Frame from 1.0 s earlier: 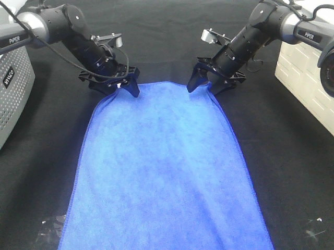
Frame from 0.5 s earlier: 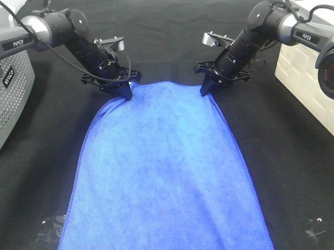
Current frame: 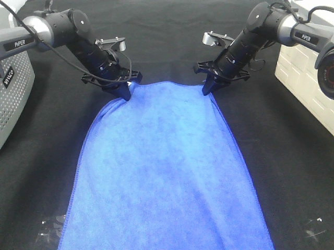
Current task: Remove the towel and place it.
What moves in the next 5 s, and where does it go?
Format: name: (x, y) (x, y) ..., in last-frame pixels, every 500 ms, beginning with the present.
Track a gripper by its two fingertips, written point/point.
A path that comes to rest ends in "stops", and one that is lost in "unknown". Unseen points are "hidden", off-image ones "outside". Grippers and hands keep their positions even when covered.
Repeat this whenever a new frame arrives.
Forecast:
blue towel: (164, 176) (164, 171) (164, 165) (163, 160) (162, 154) (161, 151) (161, 154) (161, 157) (161, 161) stops
left gripper: (126, 100)/(129, 99) (124, 85)/(127, 84) (122, 71)/(126, 70) (120, 58)/(124, 57) (119, 51)/(122, 49) (119, 52)/(123, 50) (120, 57)/(124, 56) (120, 65)/(124, 63) (120, 67)/(123, 66) (114, 63)/(119, 62) (80, 47)/(110, 50)
right gripper: (203, 94)/(206, 95) (203, 80)/(206, 82) (203, 67)/(206, 69) (204, 56)/(206, 57) (204, 48)/(206, 50) (204, 44)/(206, 46) (204, 54)/(206, 56) (203, 62)/(206, 63) (203, 62)/(207, 63) (209, 63)/(213, 64) (213, 45)/(237, 50)

